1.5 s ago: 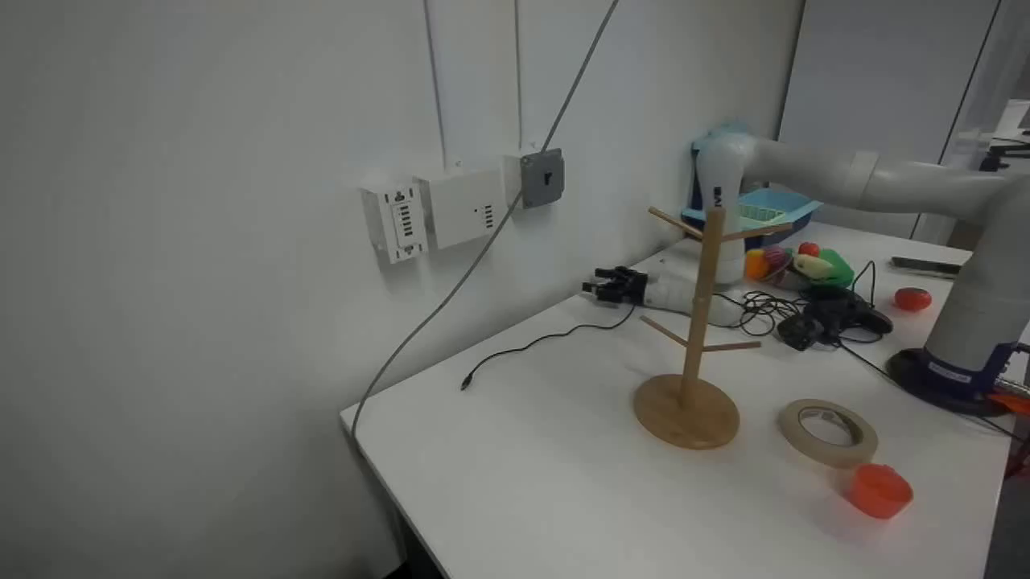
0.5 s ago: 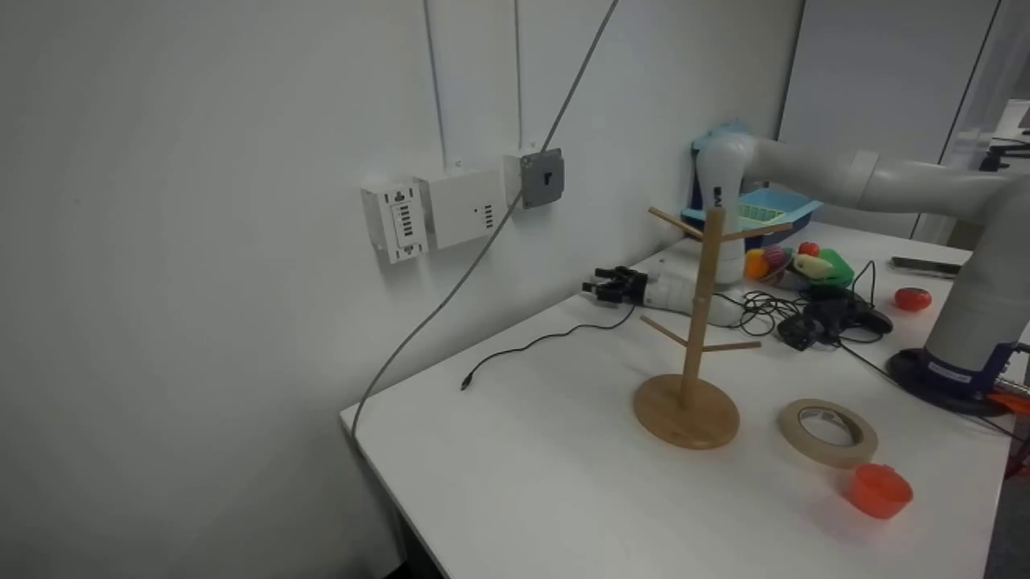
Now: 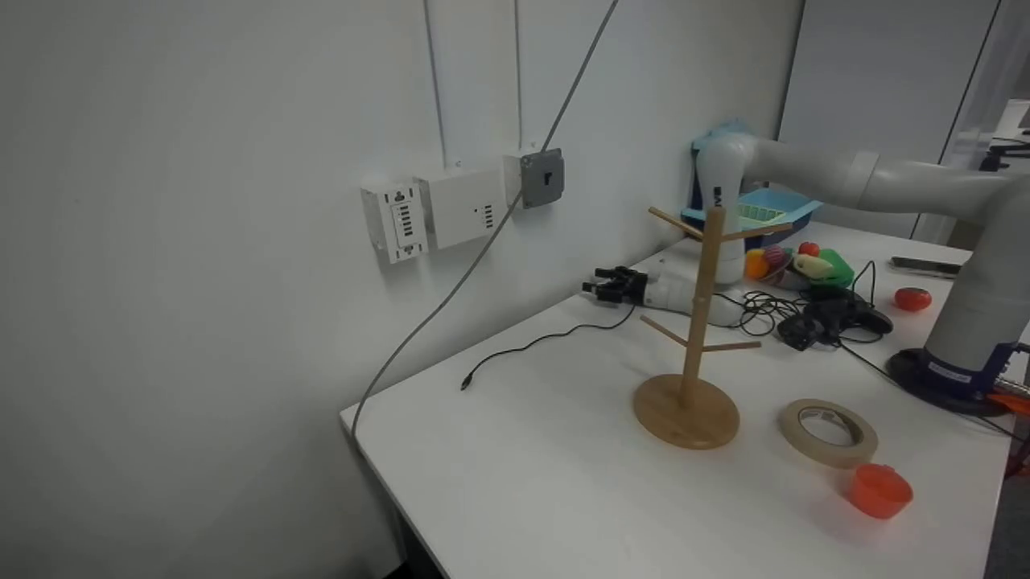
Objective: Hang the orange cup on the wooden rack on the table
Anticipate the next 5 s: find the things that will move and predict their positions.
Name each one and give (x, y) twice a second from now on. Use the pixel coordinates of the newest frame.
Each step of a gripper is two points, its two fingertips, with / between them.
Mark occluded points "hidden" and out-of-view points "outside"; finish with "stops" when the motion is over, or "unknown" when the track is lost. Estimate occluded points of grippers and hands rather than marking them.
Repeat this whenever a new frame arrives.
gripper: outside outside outside outside outside outside outside/(1025, 386) outside/(1015, 388) (1001, 381)/(970, 434) (957, 415)/(918, 465) (953, 416)/(914, 466)

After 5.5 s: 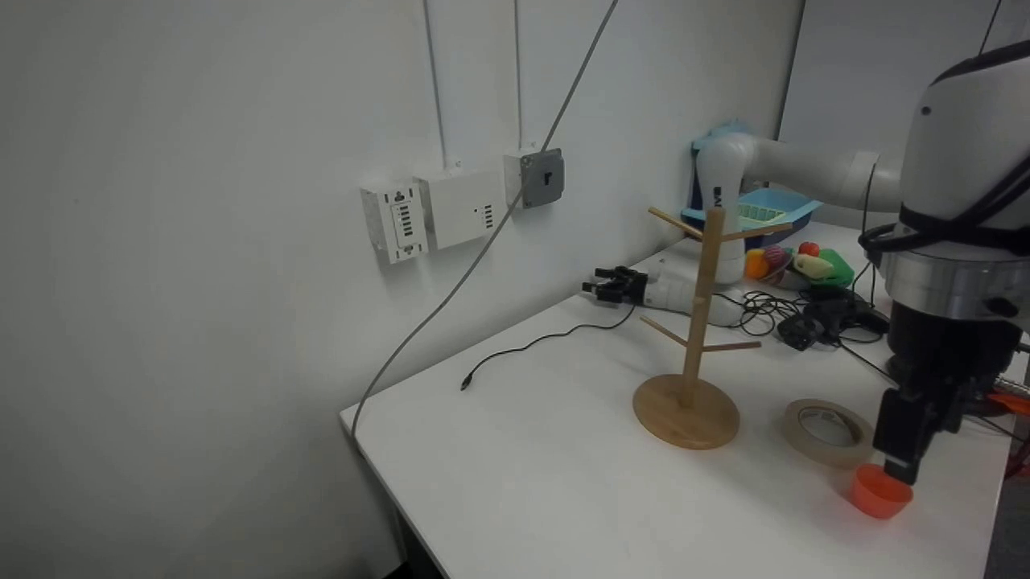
gripper: (941, 424)/(901, 471) (959, 451)/(916, 497) (936, 451)/(889, 492) (910, 458)/(862, 496) (887, 475)/(840, 513) (893, 477)/(845, 514) (891, 477)/(844, 514) (888, 485)/(840, 522) (878, 495)/(844, 519) (861, 504)/(857, 507) (858, 501)/(856, 502)

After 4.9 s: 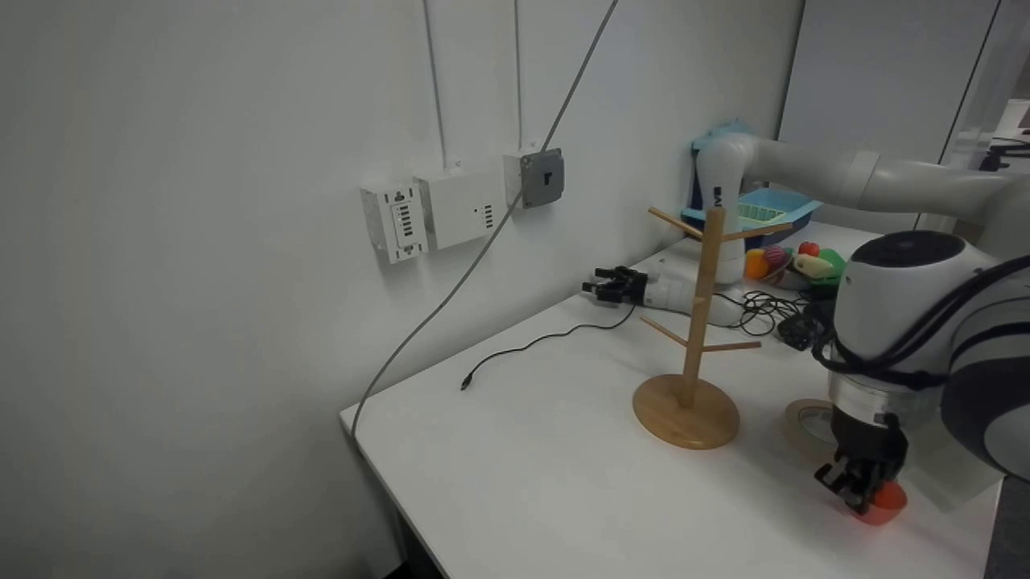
orange cup: (875, 499) (871, 476) (879, 427) (879, 387) (873, 355) (871, 324) (875, 302) (873, 287) (853, 264) (836, 244) (839, 241)
gripper: (860, 503)/(858, 505) (854, 483)/(852, 485) (869, 438)/(867, 440) (854, 380)/(852, 382) (853, 361)/(851, 364) (867, 334)/(866, 337) (871, 303)/(870, 306) (867, 303)/(866, 306) (844, 274)/(843, 276) (827, 254)/(826, 257) (824, 251)/(824, 254)

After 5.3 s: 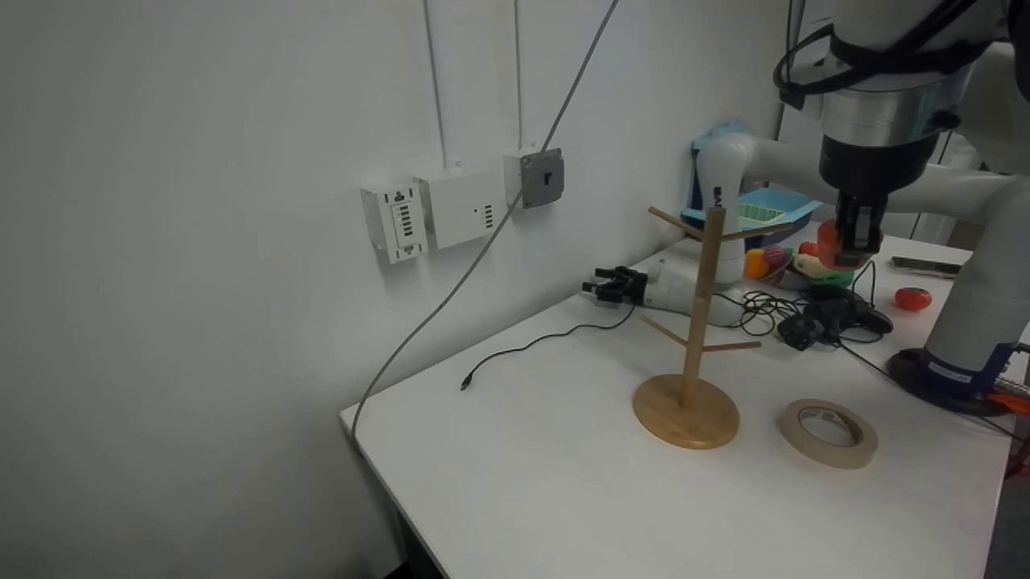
orange cup: (847, 244) (851, 238) (846, 231) (845, 235) (834, 240) (824, 243) (815, 243) (805, 244) (795, 247) (785, 253) (756, 261)
gripper: (845, 256)/(845, 258) (855, 251)/(856, 254) (851, 240)/(851, 242) (855, 247)/(856, 250) (842, 251)/(843, 254) (831, 253)/(832, 256) (823, 254)/(824, 257) (810, 251)/(811, 254) (802, 255)/(803, 258) (800, 259)/(800, 261) (794, 247)/(804, 275)

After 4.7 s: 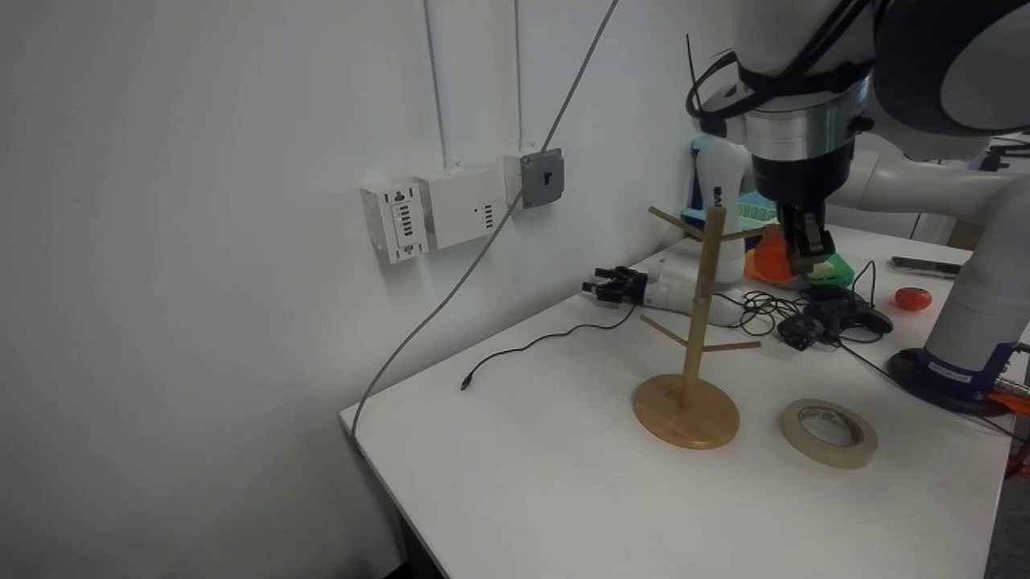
orange cup: (779, 257) (735, 263) stops
gripper: (798, 256)/(801, 266) (791, 238)/(806, 280) (798, 225)/(818, 281) (811, 205)/(823, 259) (838, 193)/(835, 245) (848, 192)/(828, 234) (862, 180)/(827, 213) (879, 178)/(838, 204) (904, 184)/(864, 210) stops

